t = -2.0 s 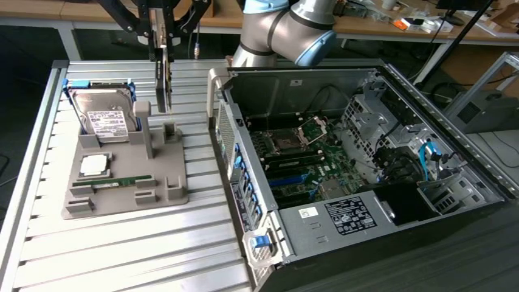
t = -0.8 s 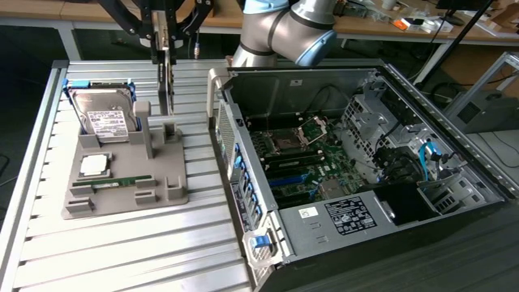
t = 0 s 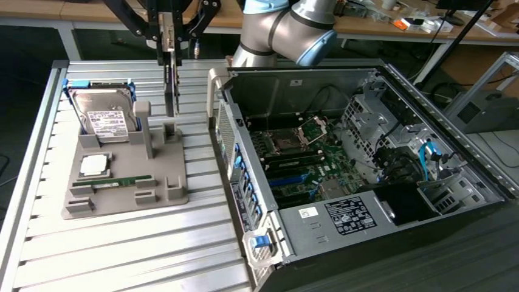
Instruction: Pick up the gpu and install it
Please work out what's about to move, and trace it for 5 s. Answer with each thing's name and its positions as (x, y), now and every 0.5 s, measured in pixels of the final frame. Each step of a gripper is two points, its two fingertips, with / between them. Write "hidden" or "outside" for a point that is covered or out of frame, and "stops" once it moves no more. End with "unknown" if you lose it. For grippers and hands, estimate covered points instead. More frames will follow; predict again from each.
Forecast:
graphics card: (170, 76) (173, 76) (175, 76) (178, 77) (181, 77) (184, 77) (187, 77) (189, 77) (192, 77) (194, 77) (196, 77)
gripper: (177, 60)/(164, 60) (178, 61)/(166, 60) (182, 61)/(169, 60) (184, 61)/(172, 60) (187, 61)/(175, 60) (189, 61)/(177, 60) (192, 61)/(180, 60) (195, 61)/(183, 60) (197, 61)/(185, 60) (199, 61)/(187, 60) (201, 61)/(189, 60)

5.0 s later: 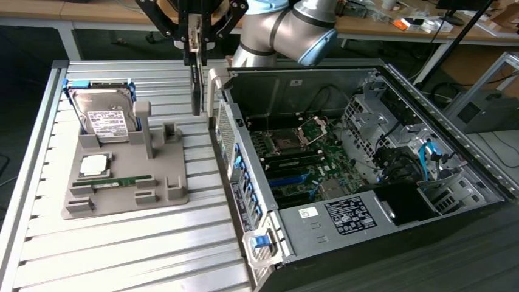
graphics card: (196, 77) (201, 77) (204, 77) (206, 77) (207, 77) (208, 78) (210, 78) (212, 79) (214, 79) stops
gripper: (201, 61)/(189, 60) (205, 60)/(193, 60) (208, 60)/(197, 60) (210, 61)/(198, 61) (211, 61)/(199, 61) (212, 61)/(201, 61) (214, 62)/(202, 61) (215, 62)/(204, 61) (217, 62)/(205, 61) stops

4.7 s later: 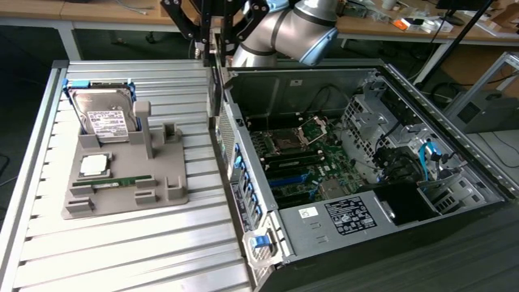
graphics card: (217, 79) (219, 79) (221, 79) (222, 79) (224, 79) (226, 79) (228, 79) (230, 79) (233, 80) (235, 81) (238, 81)
gripper: (219, 62)/(208, 61) (221, 62)/(210, 62) (223, 62)/(212, 62) (225, 62)/(214, 62) (227, 62)/(215, 62) (229, 62)/(218, 62) (231, 62)/(220, 62) (233, 62)/(222, 62) (235, 62)/(224, 62) (237, 62)/(226, 62) (240, 62)/(229, 62)

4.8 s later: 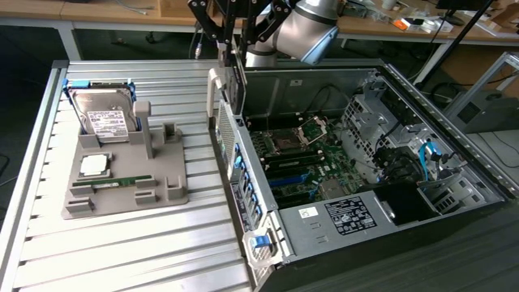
graphics card: (237, 81) (239, 82) (241, 82) (244, 83) (246, 83) (248, 84) (251, 84) (253, 85) (256, 85) (258, 86) (261, 86)
gripper: (239, 62)/(228, 62) (241, 62)/(230, 62) (244, 62)/(232, 62) (246, 63)/(235, 63) (249, 64)/(238, 63) (251, 64)/(240, 64) (254, 65)/(243, 65) (257, 66)/(246, 66) (259, 66)/(249, 66) stops

